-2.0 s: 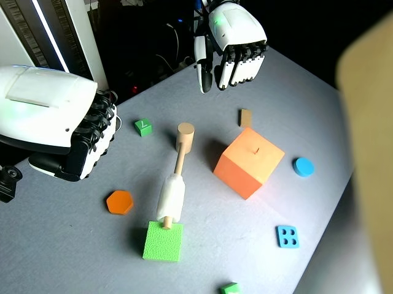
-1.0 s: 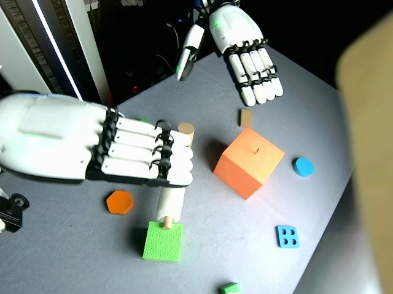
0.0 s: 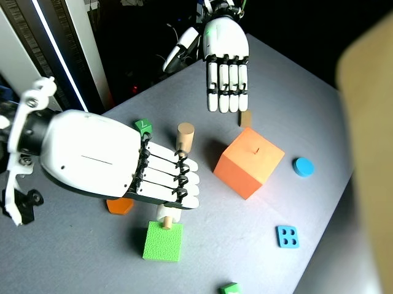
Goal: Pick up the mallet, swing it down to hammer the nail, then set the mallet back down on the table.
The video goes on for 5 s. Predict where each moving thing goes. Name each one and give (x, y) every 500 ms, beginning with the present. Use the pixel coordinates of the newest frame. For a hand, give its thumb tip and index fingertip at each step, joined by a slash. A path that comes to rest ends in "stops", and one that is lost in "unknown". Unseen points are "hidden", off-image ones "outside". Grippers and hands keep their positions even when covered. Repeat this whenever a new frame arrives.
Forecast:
wooden mallet with white grip: (175, 179) (175, 179) (175, 179) (175, 179) (175, 179) (175, 179) (172, 178) (171, 177) (164, 173) (158, 169) (183, 149)
left robot hand: (122, 162)/(196, 167) (125, 172)/(203, 161) (144, 178)/(209, 176) (155, 184)/(211, 188) (158, 188)/(209, 192) (160, 189)/(204, 193) (163, 187)/(188, 191) (164, 181)/(176, 181) (159, 175)/(170, 176) (157, 168)/(169, 170) (185, 151)/(200, 156)
right robot hand: (166, 71)/(213, 110) (175, 83)/(217, 121) (188, 91)/(229, 127) (194, 97)/(235, 131) (195, 100)/(237, 134) (196, 102)/(238, 136) stops

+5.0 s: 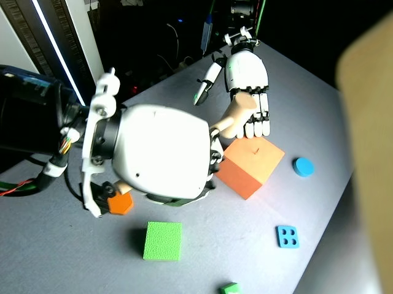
wooden mallet with white grip: (183, 149) (210, 155) (211, 159) (217, 156) (233, 156) (220, 163) (190, 167) (148, 162) (170, 160) (175, 155) (175, 156)
left robot hand: (185, 151)/(200, 156) (212, 155)/(226, 159) (217, 159)/(233, 166) (221, 156)/(237, 164) (237, 156)/(251, 163) (224, 163)/(241, 170) (196, 166)/(214, 174) (157, 162)/(173, 171) (174, 159)/(186, 165) (177, 154)/(189, 160) (178, 155)/(198, 161)
right robot hand: (196, 104)/(239, 137) (197, 105)/(239, 137) (197, 105)/(239, 137) (196, 104)/(239, 137) (197, 104)/(239, 137) (196, 104)/(239, 137) (196, 104)/(239, 137) (196, 105)/(239, 138) (198, 104)/(240, 138) (204, 96)/(251, 129) (201, 92)/(249, 126)

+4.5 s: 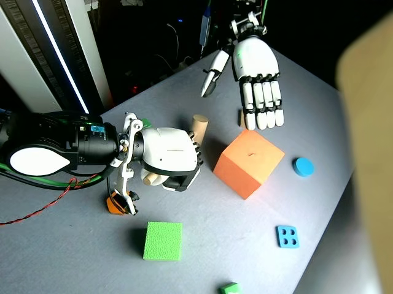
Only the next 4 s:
wooden mallet with white grip: (175, 155) (175, 156) (175, 157) (176, 158) (180, 175) (181, 183) stops
left robot hand: (177, 154)/(189, 160) (178, 155)/(198, 161) (179, 155)/(206, 161) (181, 156)/(214, 162) (175, 154)/(211, 160) (158, 149)/(201, 155) (131, 145)/(177, 155) (116, 151)/(163, 159) (111, 154)/(130, 164)
right robot hand: (204, 96)/(251, 129) (201, 92)/(249, 126) (197, 88)/(246, 123) (195, 86)/(245, 121) (195, 86)/(245, 121) (194, 86)/(242, 123) (193, 86)/(236, 126) (190, 88)/(235, 115) (198, 100)/(218, 104)

